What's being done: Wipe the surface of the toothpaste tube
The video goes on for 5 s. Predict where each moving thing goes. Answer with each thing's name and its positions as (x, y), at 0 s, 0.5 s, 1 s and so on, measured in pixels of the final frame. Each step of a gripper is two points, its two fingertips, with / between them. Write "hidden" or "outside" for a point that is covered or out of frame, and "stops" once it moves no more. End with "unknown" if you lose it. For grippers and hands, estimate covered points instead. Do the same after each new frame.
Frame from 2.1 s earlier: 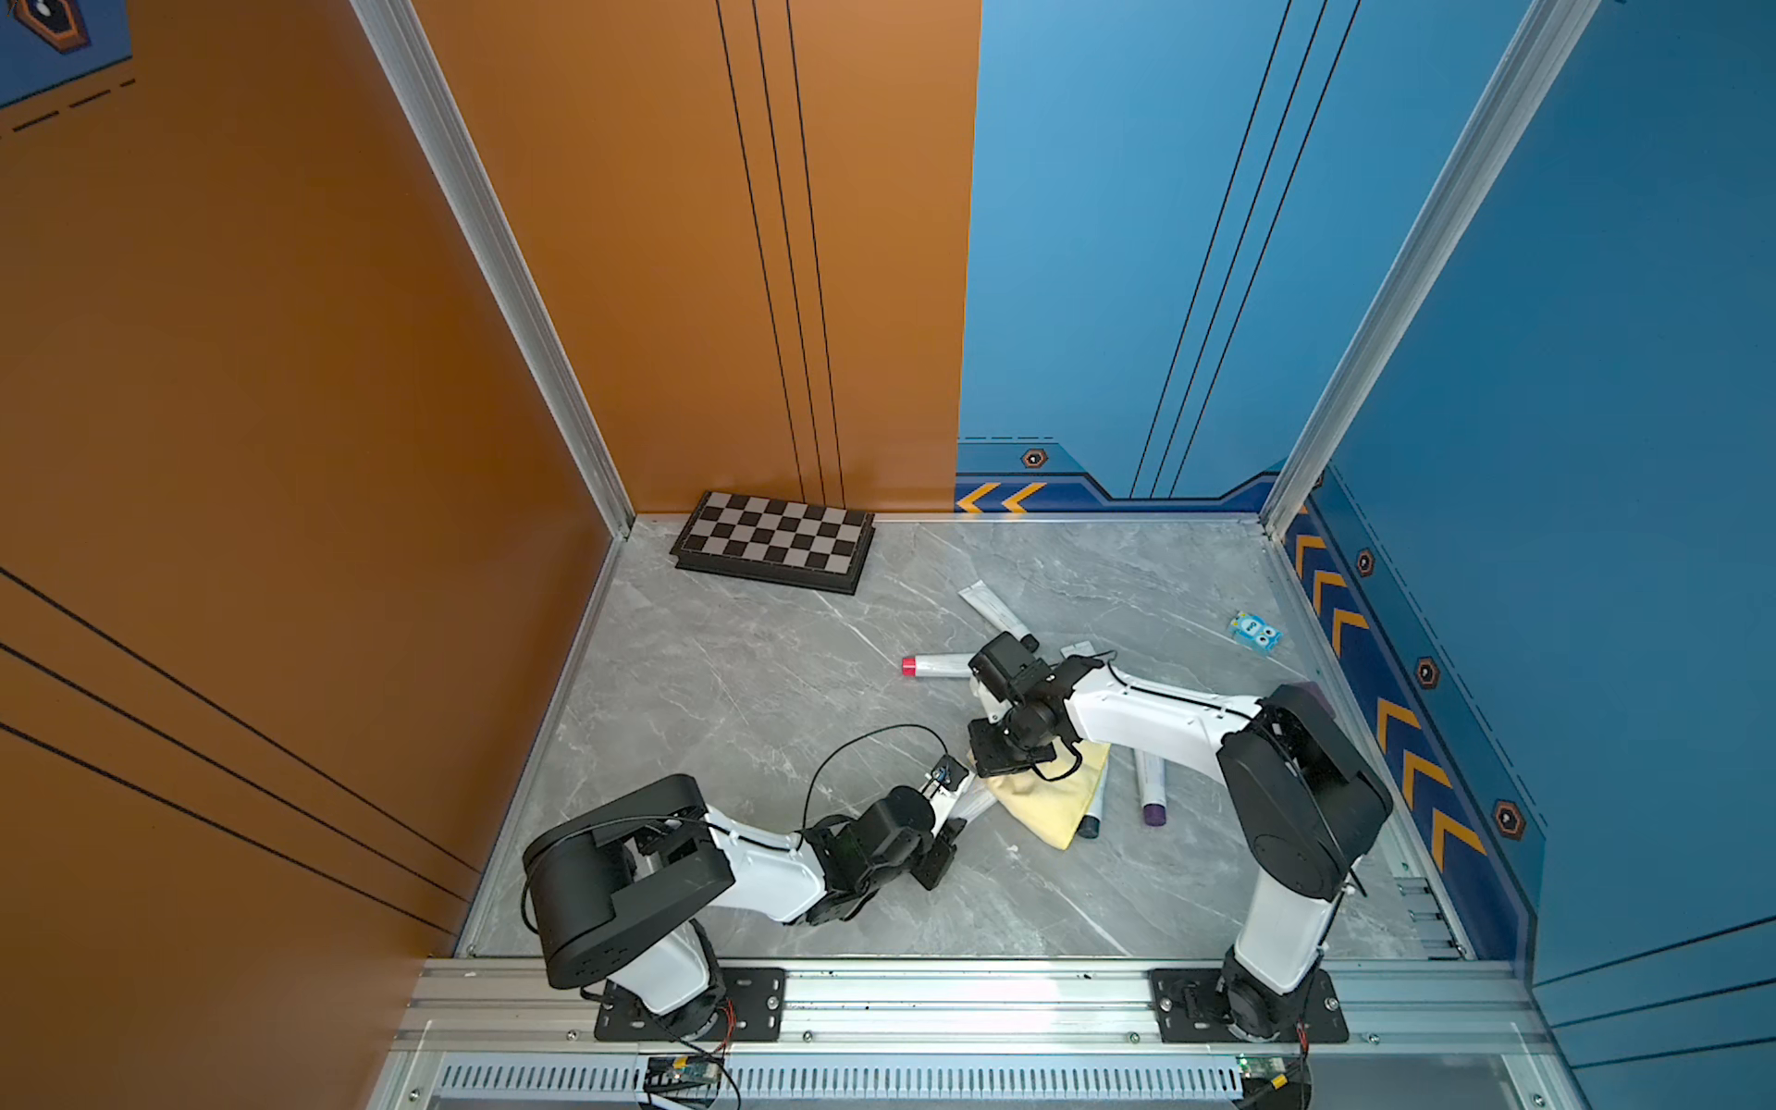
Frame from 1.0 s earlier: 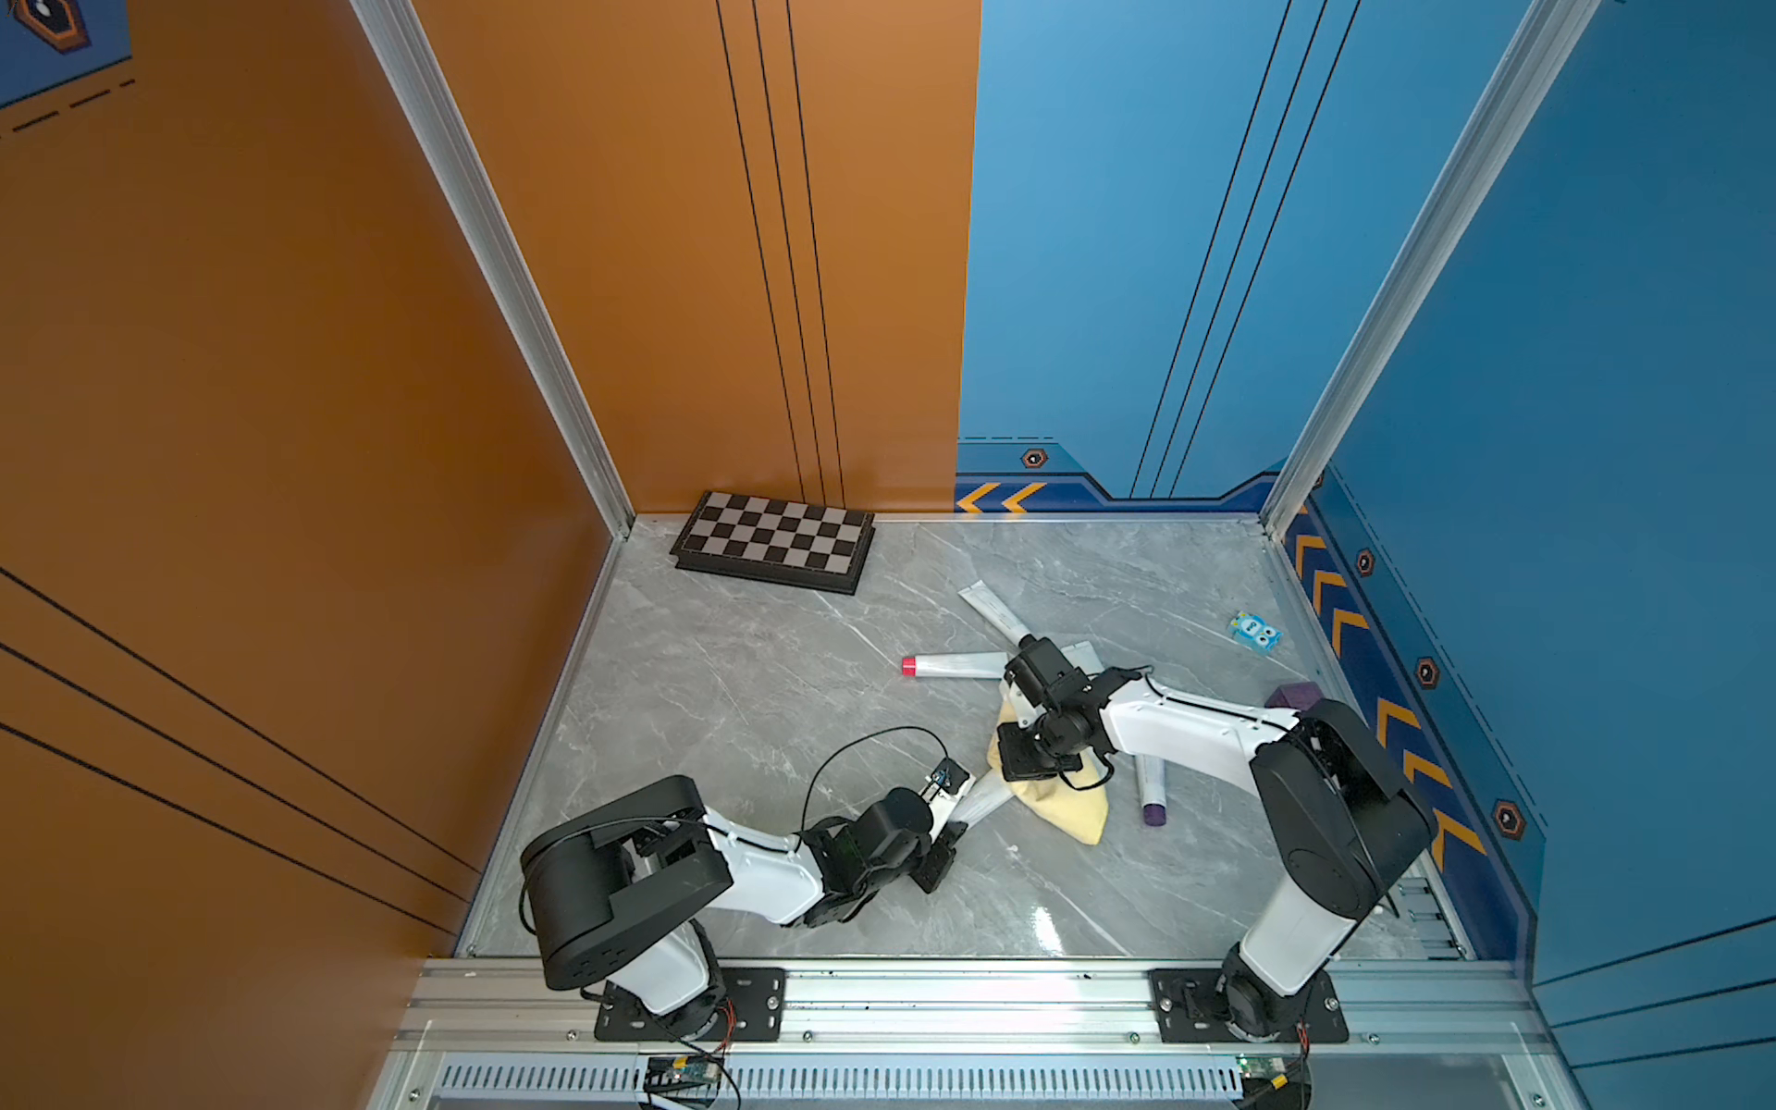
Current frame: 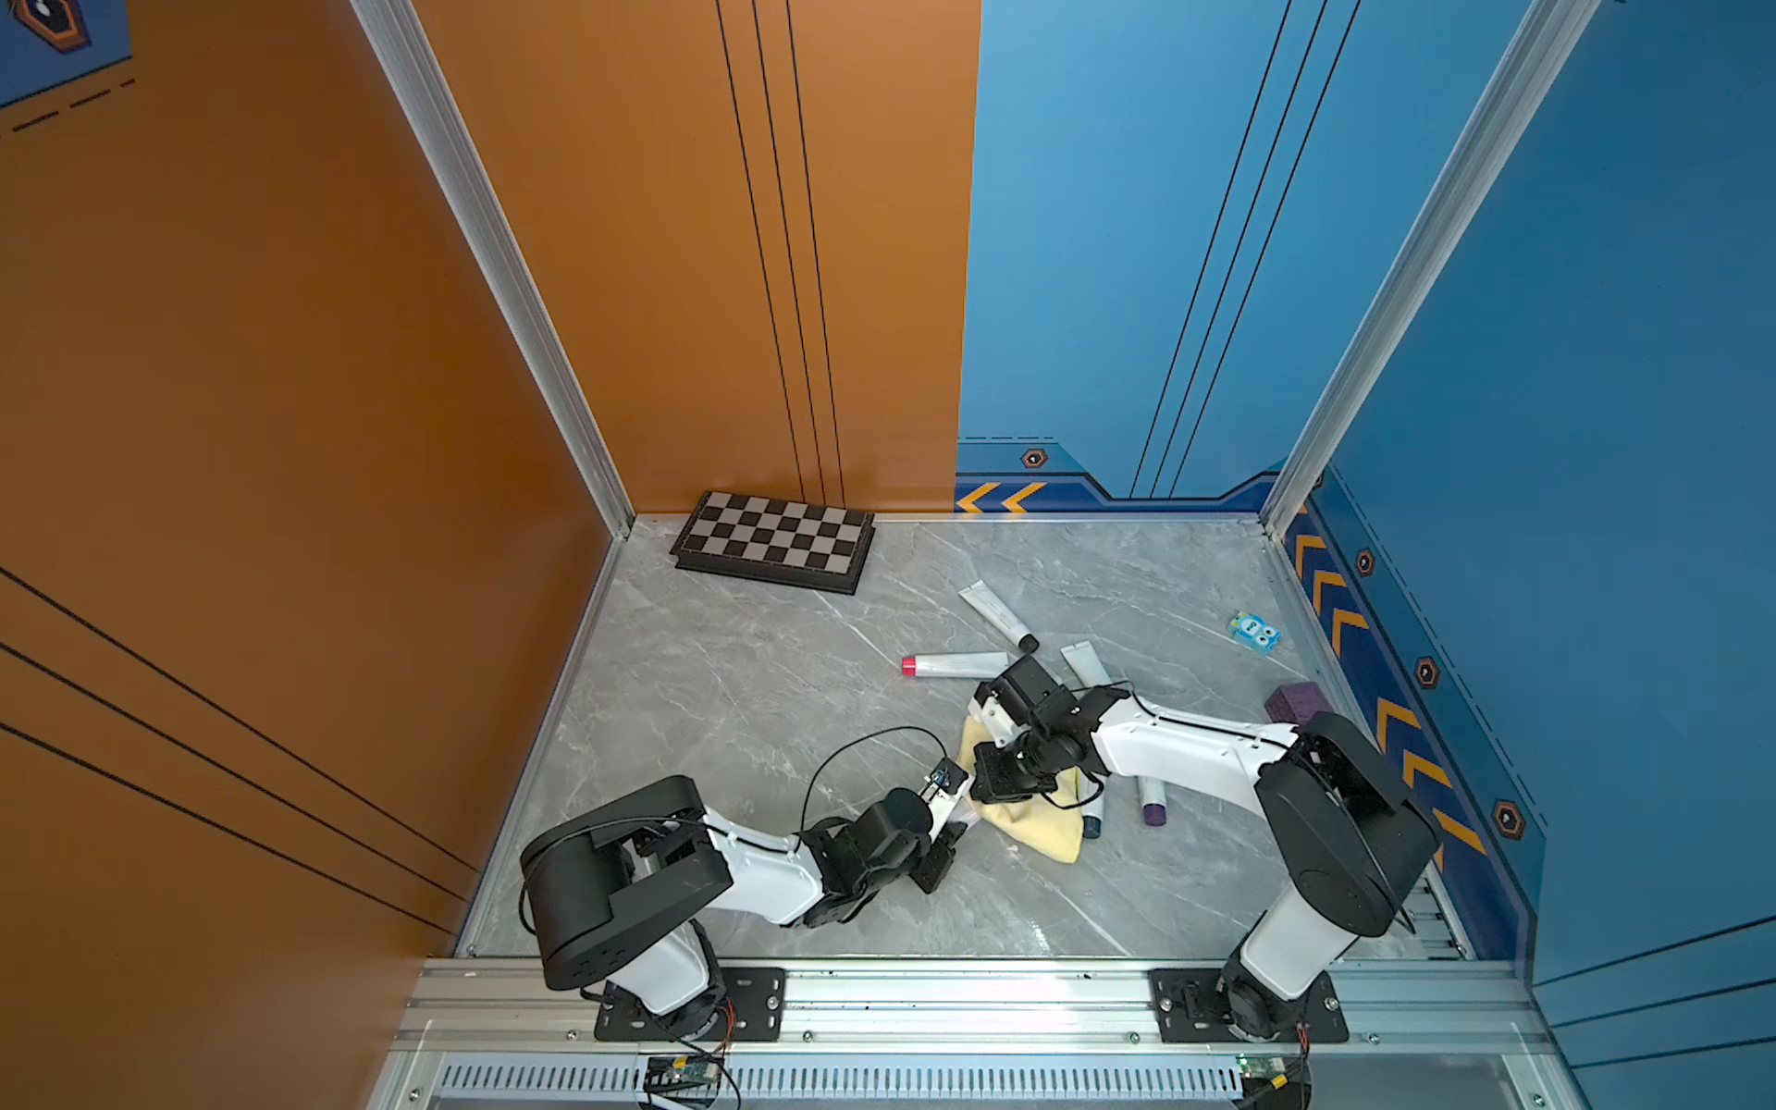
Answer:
yellow cloth: (1024, 788) (1049, 777) (1024, 788) (1082, 755) (1099, 715) (1109, 702) (1112, 717) (1109, 724) (1105, 730) (1085, 747) (1060, 774)
white tube with purple cap: (977, 799) (977, 799) (977, 799) (988, 777) (1026, 762) (1043, 755) stops
white tube with pink cap: (955, 666) (955, 666) (955, 666) (955, 666) (955, 666) (955, 666) (955, 665) (957, 658) (969, 657) (977, 685) (959, 730)
robot's left gripper: (950, 817)/(962, 829) (950, 817)/(962, 829) (950, 818)/(962, 829) (965, 790)/(977, 800) (1023, 760)/(1035, 772) (970, 664)/(1016, 690) (904, 635)/(952, 647) (925, 666)/(962, 680) (958, 678)/(979, 691) (957, 711)/(972, 722) (938, 756)/(954, 767)
robot's right gripper: (977, 795)/(978, 795) (1001, 778)/(1002, 778) (977, 793)/(978, 793) (1065, 702)/(1066, 702) (1124, 650)/(1125, 650) (1132, 652)/(1133, 652) (1129, 671)/(1130, 672) (1125, 676)/(1126, 676) (1122, 680)/(1122, 681) (1085, 701)/(1086, 701) (1012, 736)/(1013, 736)

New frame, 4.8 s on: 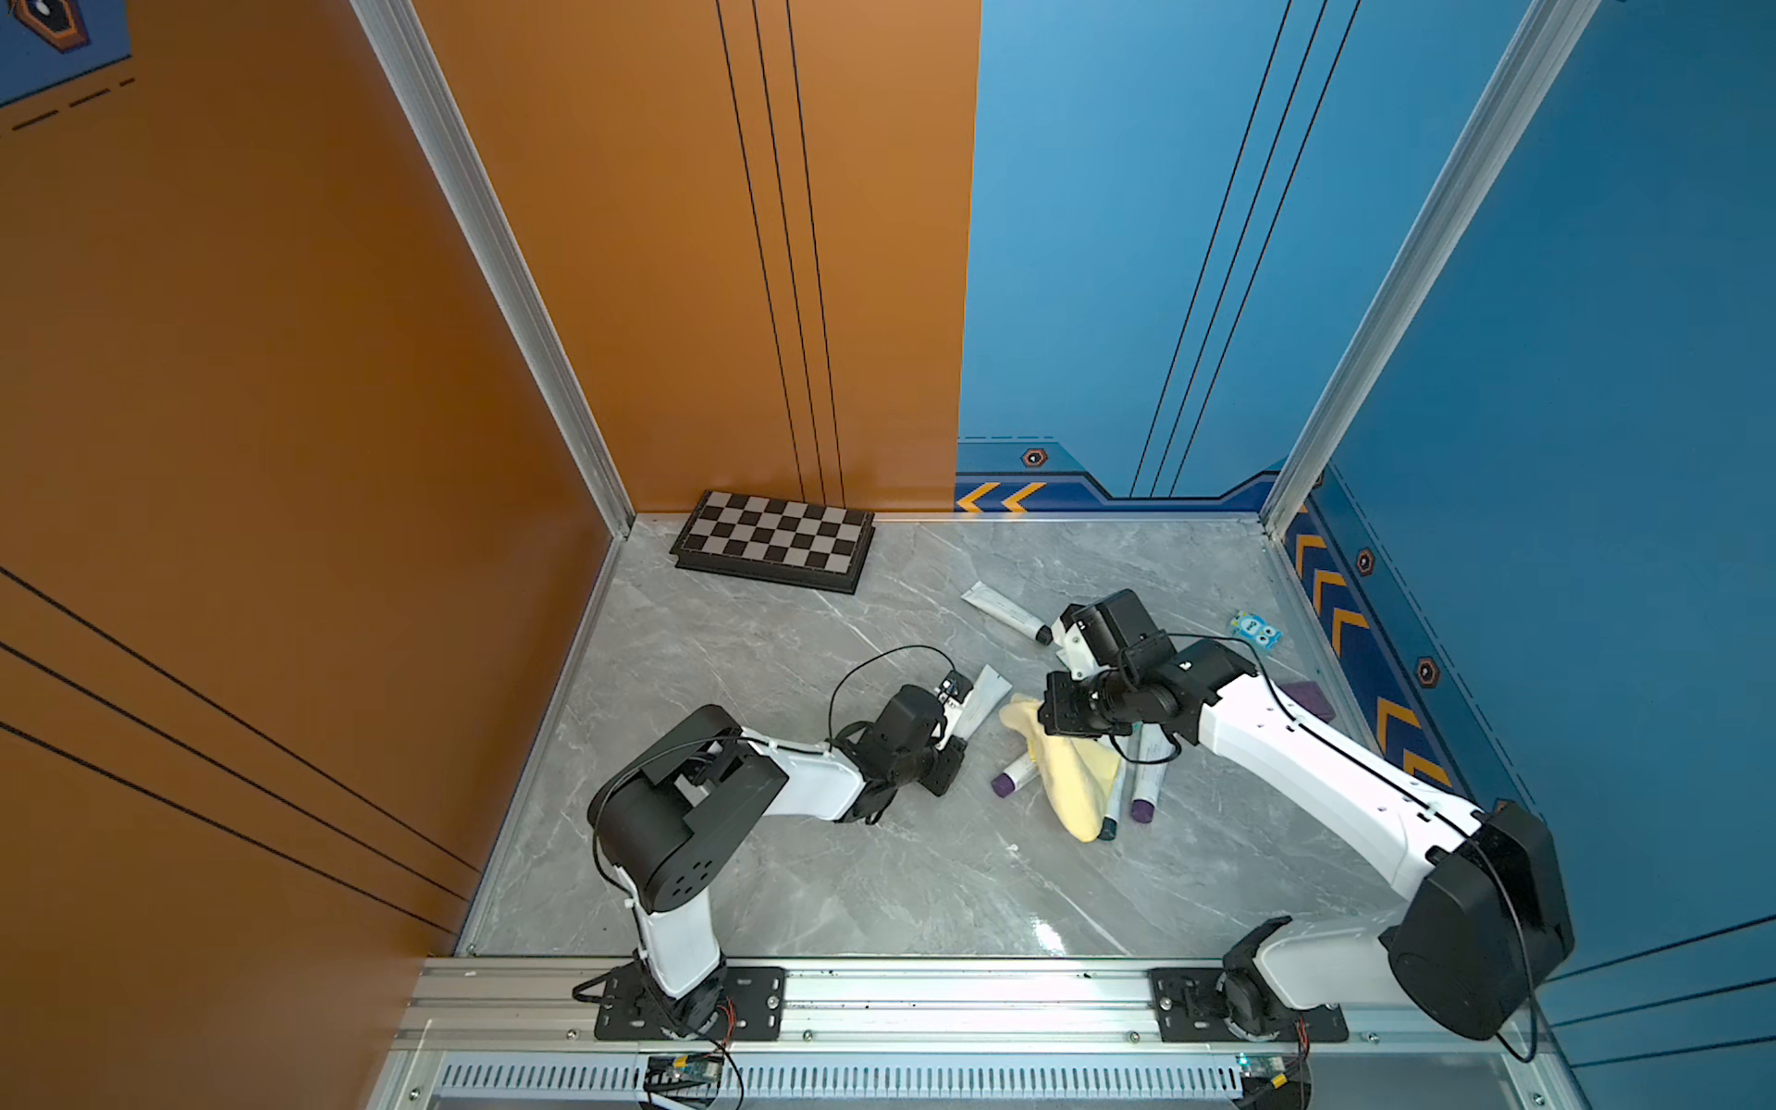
yellow cloth: (1066, 763) (1050, 779) (1026, 742) (1022, 686) (1000, 721) (990, 730) (991, 731) (1008, 724) (997, 728) stops
white tube with pink cap: (971, 713) (948, 744) (945, 746) (948, 744) (951, 758) (946, 769) (948, 769) stops
robot's left gripper: (948, 739)/(963, 750) (920, 764)/(946, 783) (915, 749)/(951, 773) (936, 744)/(951, 755) (934, 768)/(959, 787) (934, 777)/(950, 788) stops
robot's right gripper: (1042, 716)/(1042, 716) (998, 745)/(999, 745) (977, 704)/(978, 704) (1016, 637)/(1017, 637) (978, 704)/(979, 704) (964, 726)/(965, 726) (949, 746)/(949, 746) (990, 730)/(991, 730) (954, 752)/(955, 752) (985, 749)/(986, 749) (963, 773)/(964, 773)

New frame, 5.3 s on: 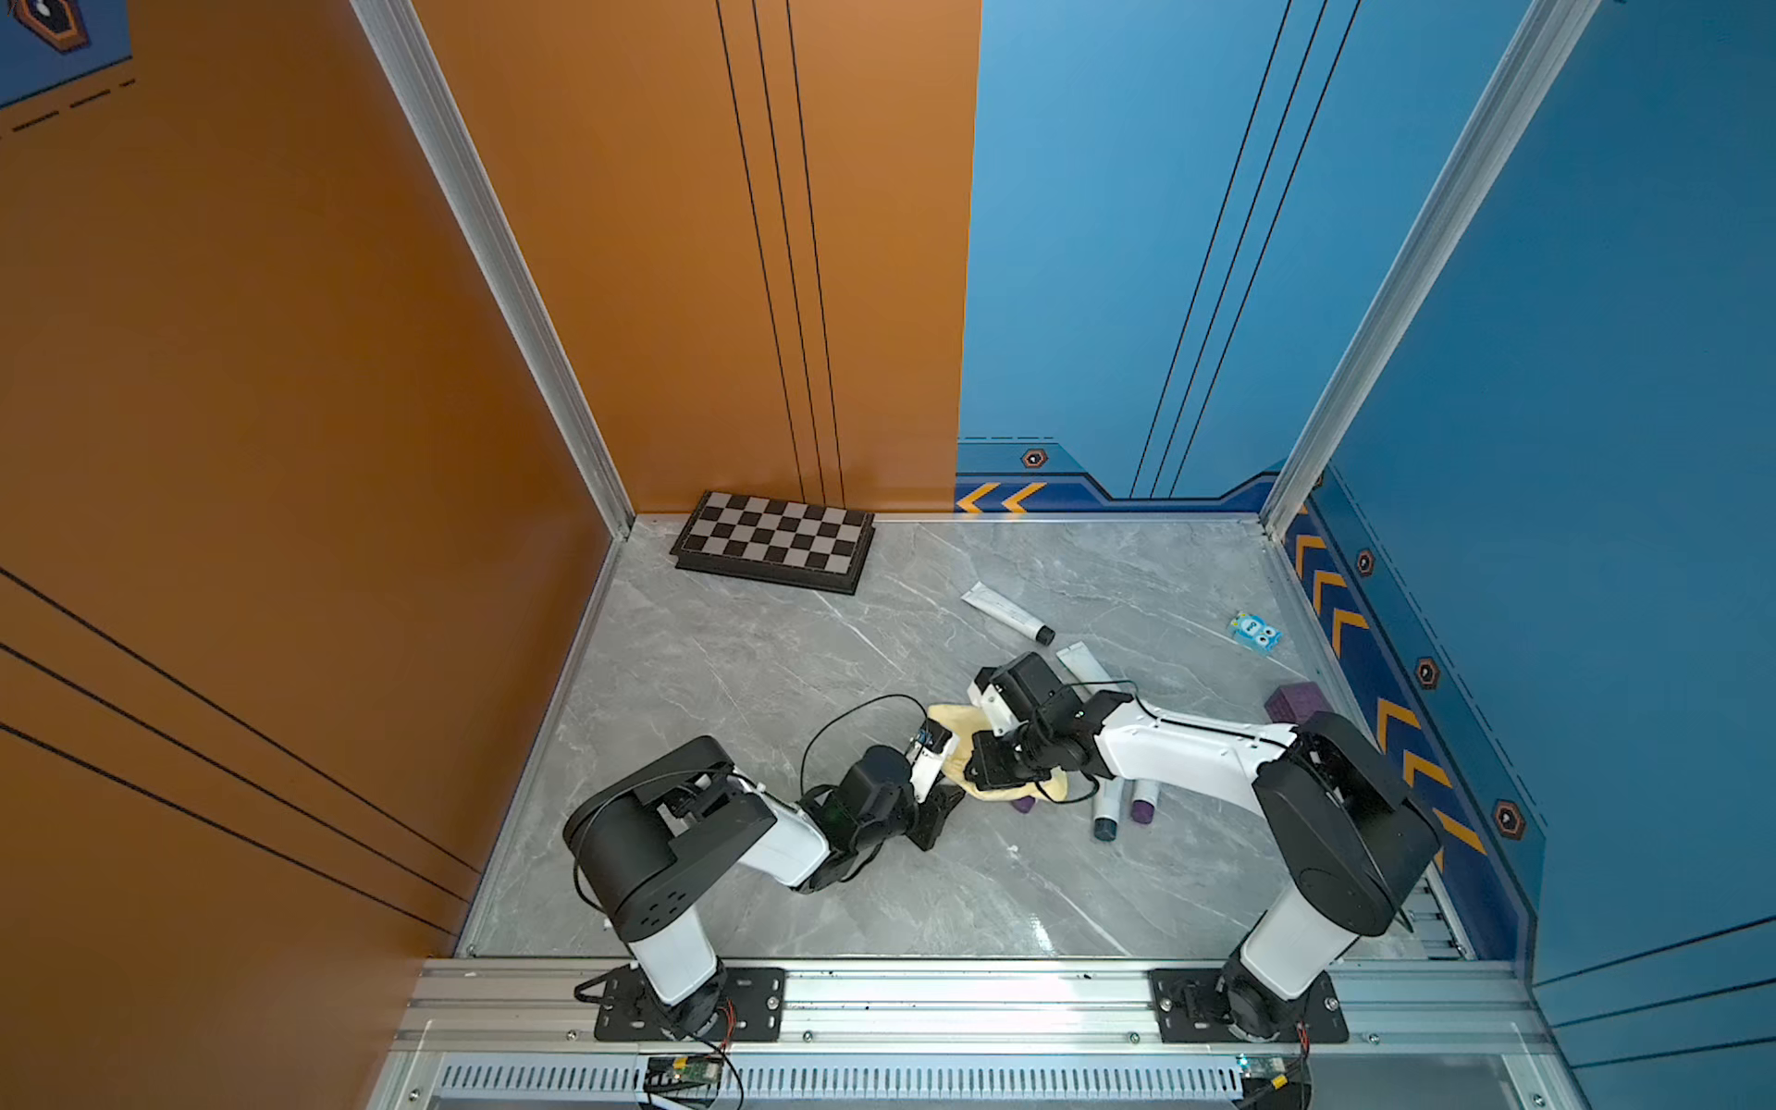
yellow cloth: (996, 752) (1036, 746) (1060, 745) (1074, 747) (1088, 749) (1072, 758) (1049, 771) (1077, 755) (1079, 758) (1070, 758) (1055, 765)
white tube with purple cap: (1049, 763) (1073, 763) (1086, 763) (1093, 762) (1100, 761) hidden hidden (1107, 760) (1107, 760) (1107, 760) hidden
white tube with pink cap: (957, 777) (965, 783) (977, 787) (991, 788) (1005, 790) (1005, 791) (1005, 791) (1007, 791) (999, 796) (1001, 794) (988, 787)
robot's left gripper: (946, 783)/(961, 794) (948, 783)/(962, 795) (976, 797)/(990, 811) (984, 800)/(999, 814) (984, 800)/(999, 814) (986, 800)/(1000, 814) (986, 800)/(1000, 814) (986, 800)/(1001, 814) (958, 805)/(985, 832) (947, 800)/(973, 824) (965, 792)/(980, 807)
robot's right gripper: (970, 776)/(971, 776) (1021, 769)/(1022, 769) (1011, 772)/(1012, 772) (998, 791)/(999, 791) (1050, 761)/(1051, 761) (1046, 765)/(1047, 765) (1001, 786)/(1002, 786) (1040, 763)/(1041, 764) (1043, 770)/(1043, 770) (1033, 753)/(1034, 753) (1000, 777)/(1001, 776)

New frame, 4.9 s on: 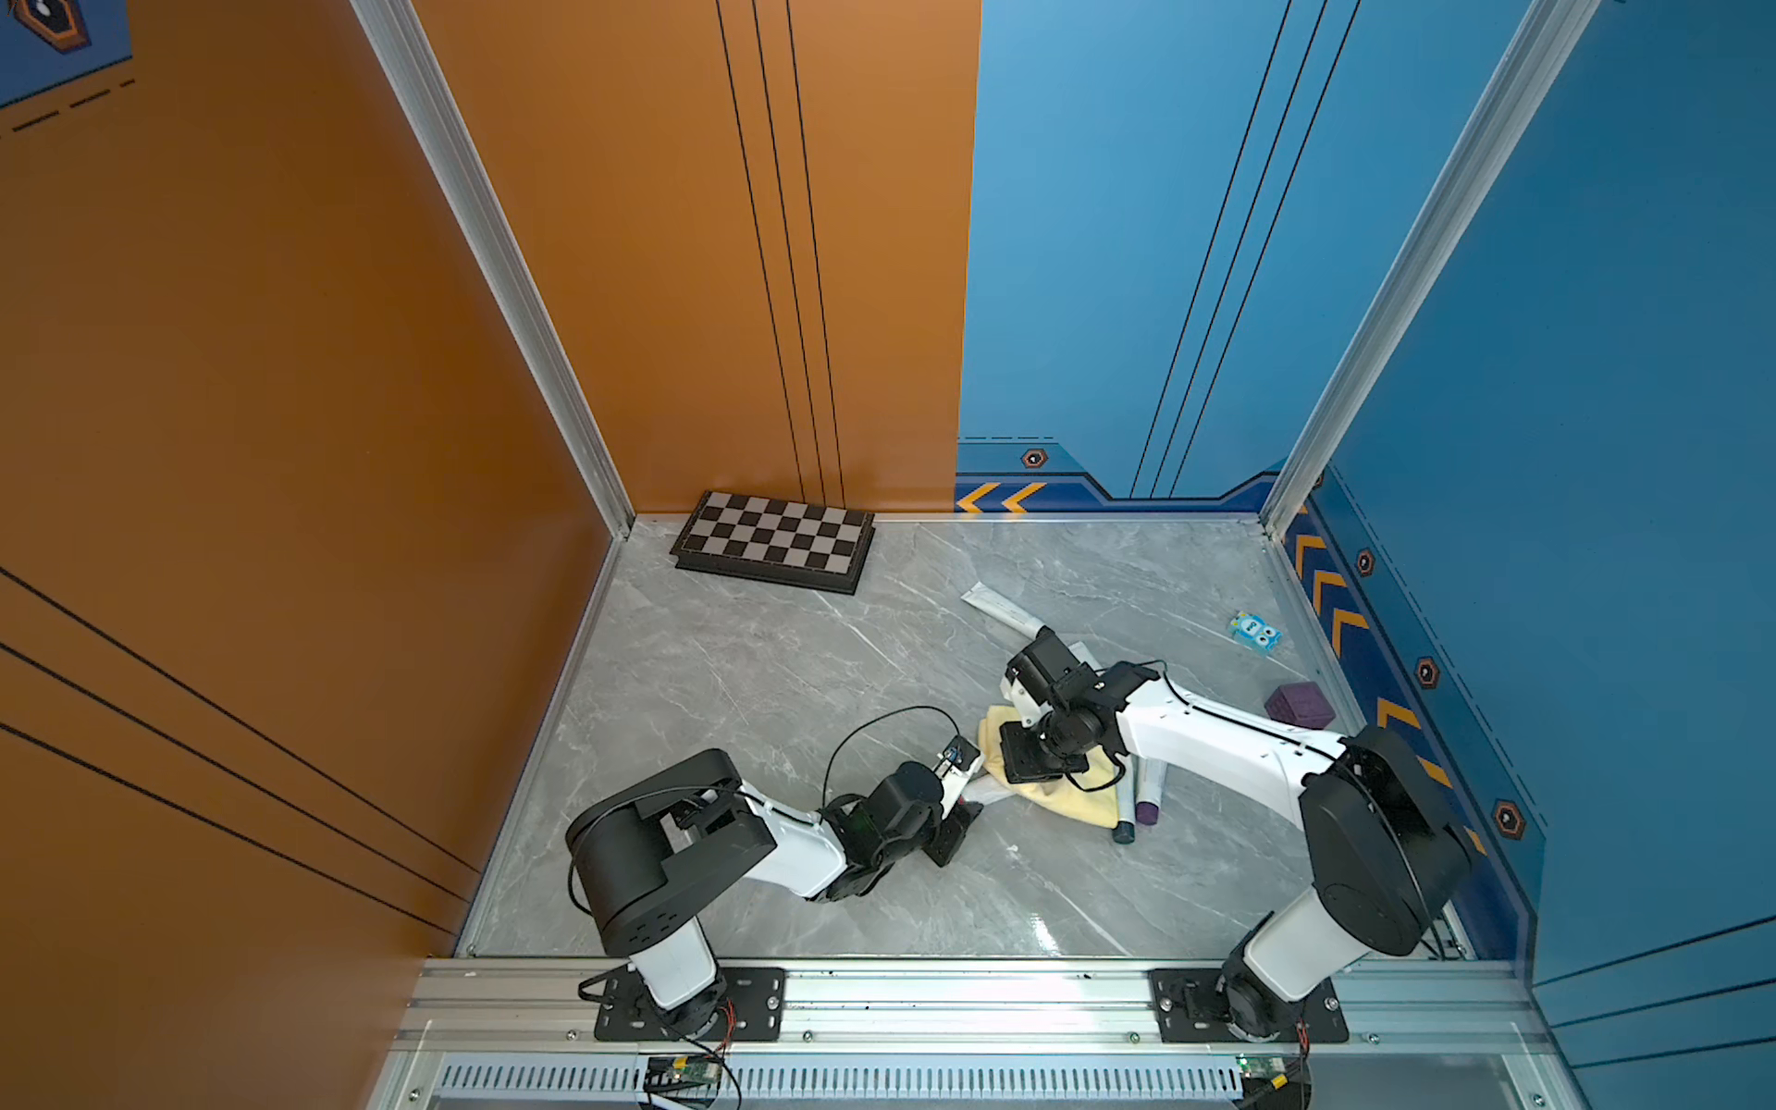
yellow cloth: (1052, 766) (1070, 760) (1087, 744) (1104, 722) (1121, 699) (1131, 711) stops
white tube with pink cap: (988, 788) (990, 780) (1005, 771) (1028, 760) (1052, 749) stops
white tube with black cap: (1010, 613) (1010, 613) (1010, 613) (1010, 613) (1010, 613) (1017, 608) (1021, 605) hidden (1038, 577) stops
robot's left gripper: (958, 792)/(979, 811) (966, 789)/(980, 802) (966, 787)/(980, 800) (1004, 767)/(1017, 781) (1010, 703)/(1049, 735) (1026, 616)/(1073, 632) (1029, 603)/(1083, 617) (1006, 558)/(1061, 565) (1011, 578)/(1064, 587) (1014, 590)/(1055, 596) (1012, 599)/(1048, 608)
robot's right gripper: (1009, 771)/(1010, 770) (1005, 769)/(1006, 769) (1069, 725)/(1070, 725) (1130, 651)/(1130, 651) (1145, 653)/(1146, 653) (1156, 665)/(1157, 666) (1157, 674)/(1158, 675) stops

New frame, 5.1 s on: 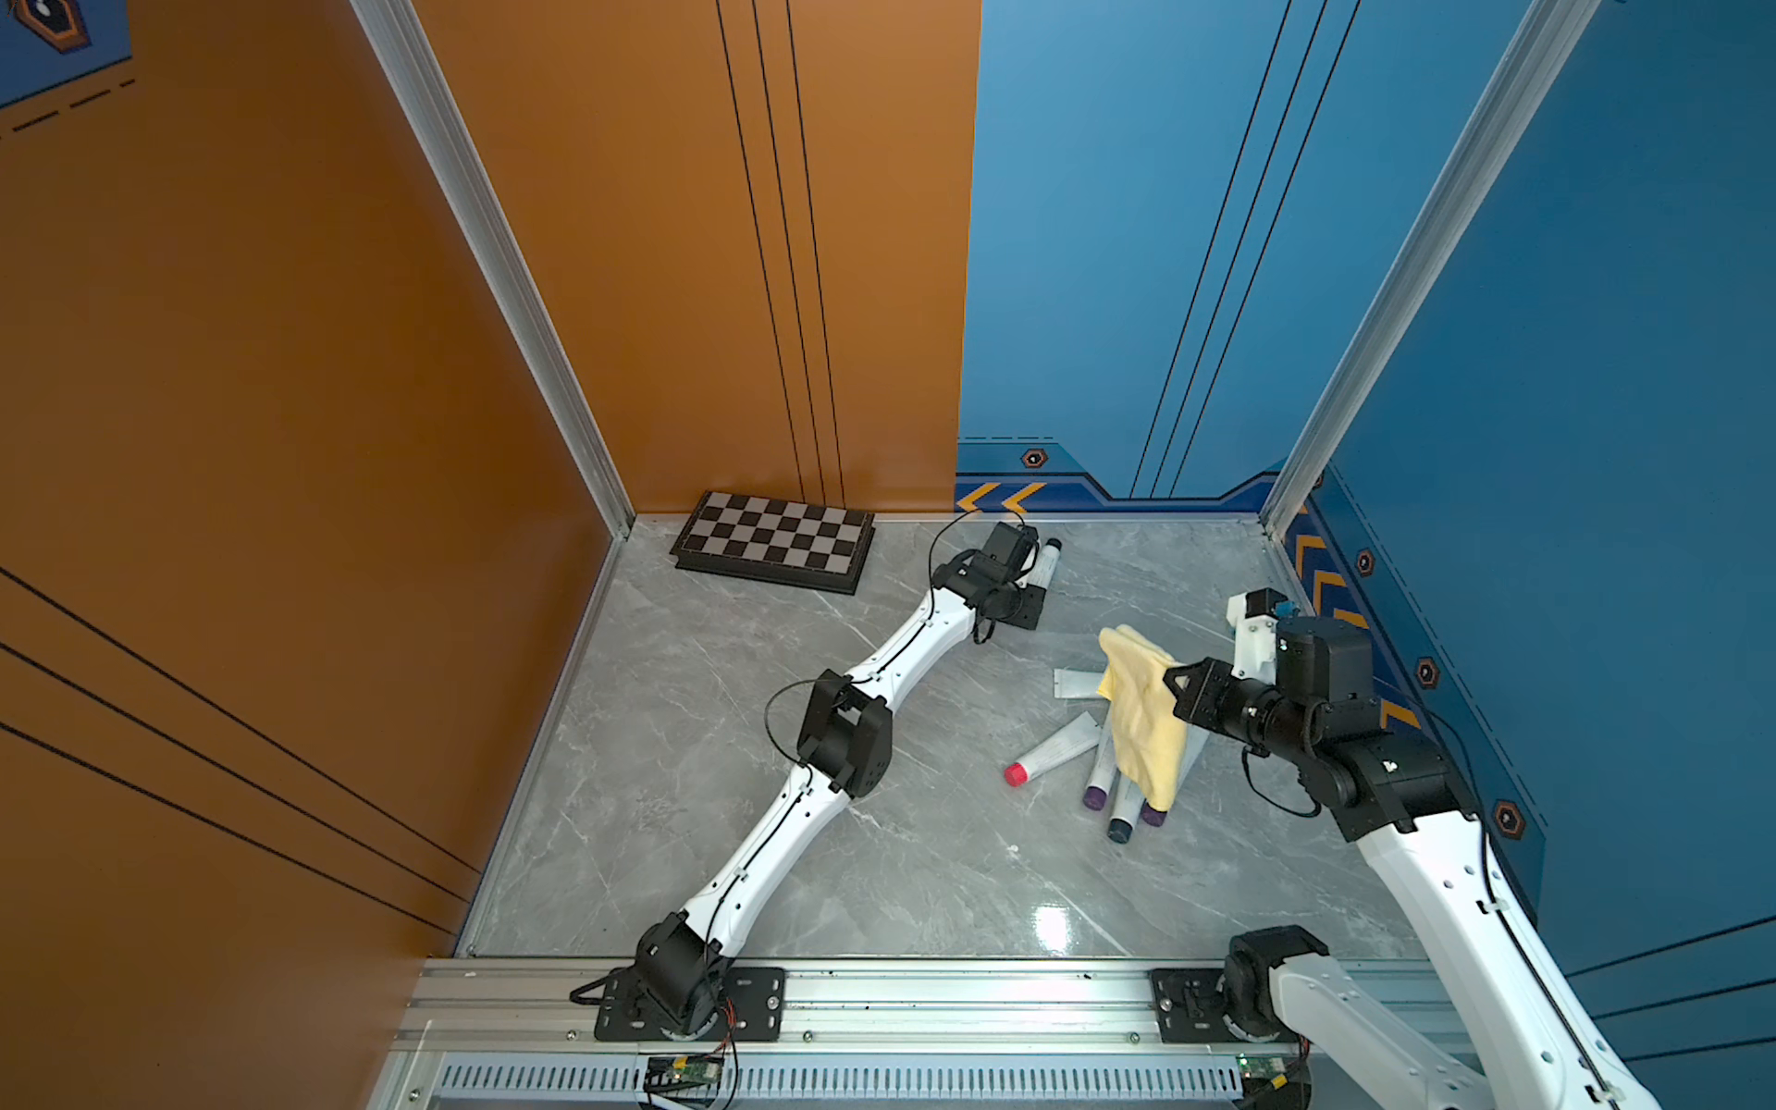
yellow cloth: (1141, 710) (1135, 733) (1141, 758) (1128, 715) (1093, 685) (1060, 685) (1060, 680) (1044, 682) (979, 694) (897, 712) (872, 720)
robot's left gripper: (1014, 601)/(1043, 608) (1012, 607)/(1032, 613) (995, 623)/(1016, 630) (925, 661)/(950, 666) (891, 701)/(916, 704) (936, 681)/(988, 697) (996, 665)/(1052, 690) (1027, 671)/(1050, 681) (965, 690)/(967, 691) (873, 694)/(875, 695) (856, 701)/(859, 702)
robot's right gripper: (1169, 675)/(1169, 675) (1158, 688)/(1159, 688) (1142, 724)/(1143, 724) (1071, 636)/(1138, 655) (1037, 588)/(1069, 598) (1069, 611)/(1085, 614) (1071, 608)/(1087, 613) (1093, 597)/(1110, 603) (1042, 564)/(1079, 579) (1022, 557)/(1063, 572) (1030, 576)/(1056, 585)

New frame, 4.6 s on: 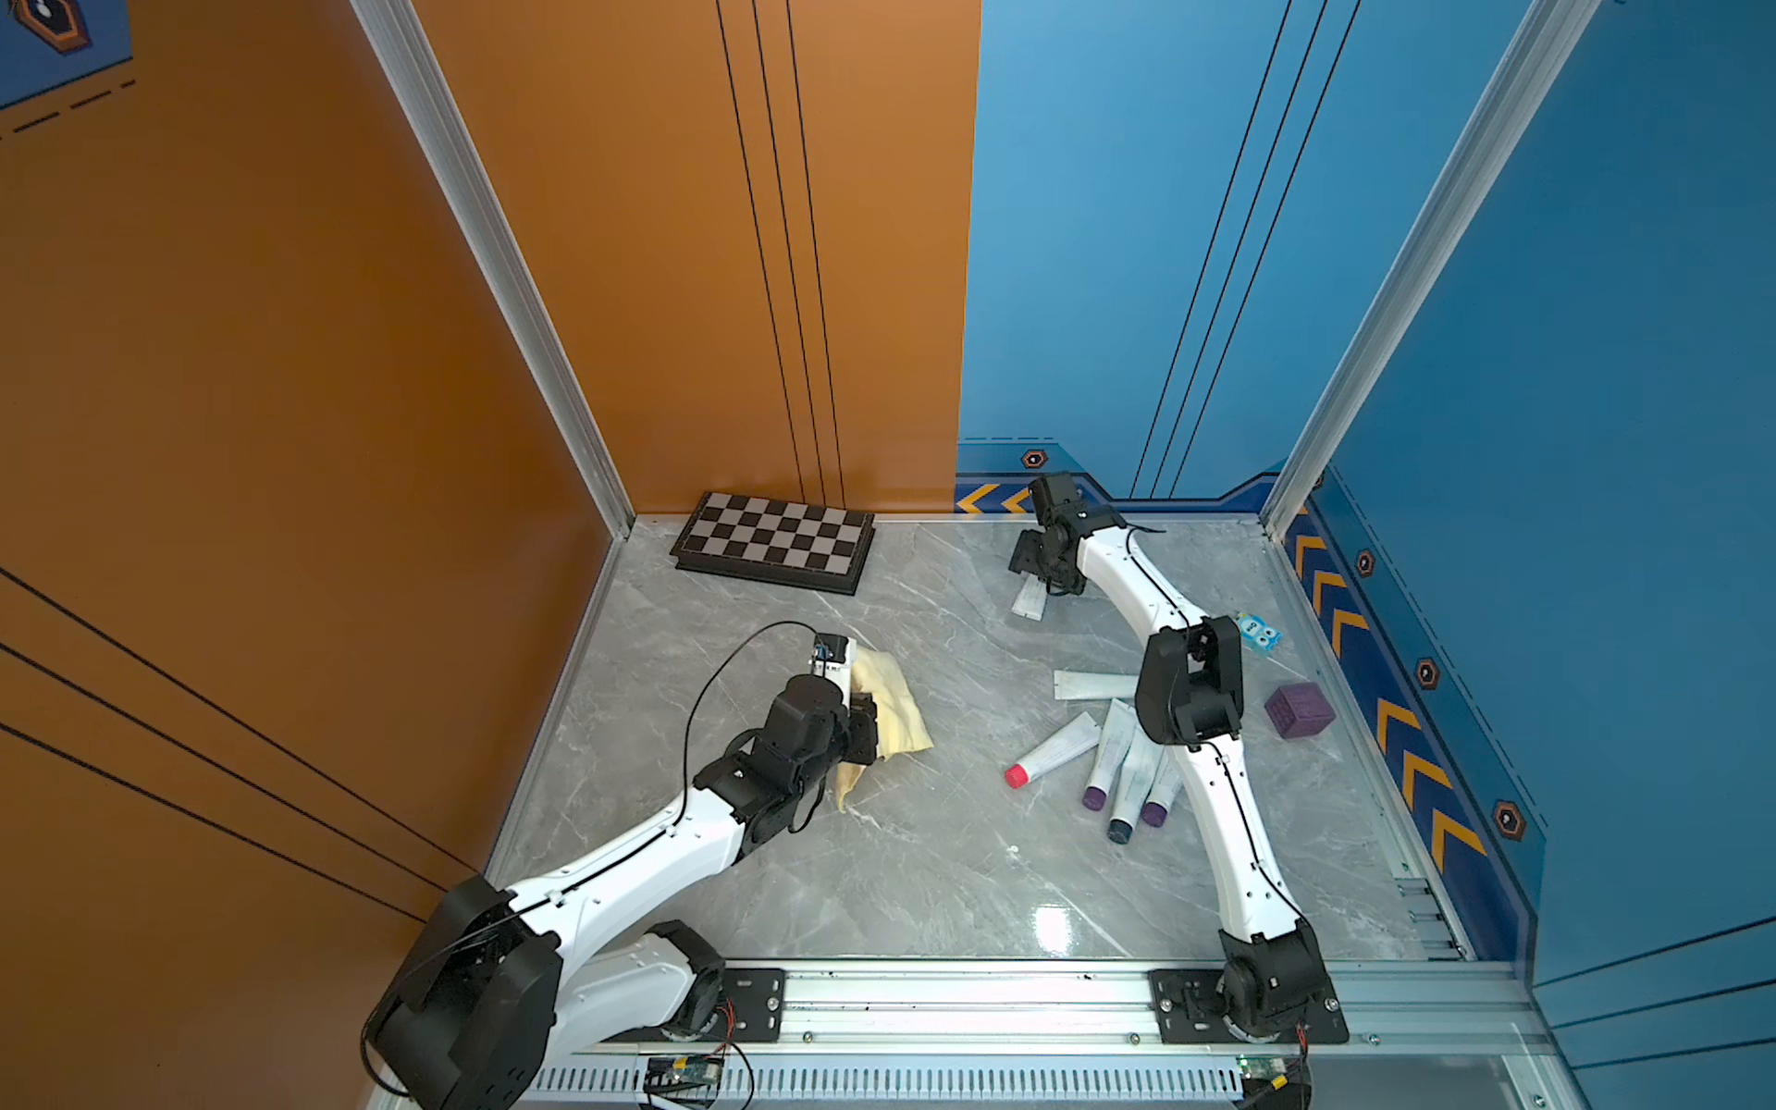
yellow cloth: (880, 716) (870, 721) (846, 725) (824, 740) (833, 746) (873, 743) (907, 726) (935, 714) (954, 726) (972, 751) (991, 777)
white tube with black cap: (1038, 577) (1038, 582) (1006, 646) (975, 729) (932, 771) stops
robot's left gripper: (868, 698)/(870, 698) (855, 703)/(858, 703) (840, 708)/(843, 708) (817, 726)/(821, 726) (819, 726)/(824, 727) (877, 723)/(882, 724) (929, 704)/(933, 706) (955, 706)/(959, 708) (887, 681)/(934, 686) (894, 729)/(924, 726) (898, 734)/(921, 731)
robot's right gripper: (1023, 561)/(1063, 576) (1031, 579)/(1052, 585) (1004, 631)/(1013, 632) (966, 738)/(978, 736) (939, 756)/(973, 739) (934, 726)/(971, 713) (929, 758)/(965, 736) (937, 730)/(951, 724) (1005, 697)/(1006, 697) (1029, 824)/(1030, 823) (1005, 774)/(1006, 774)

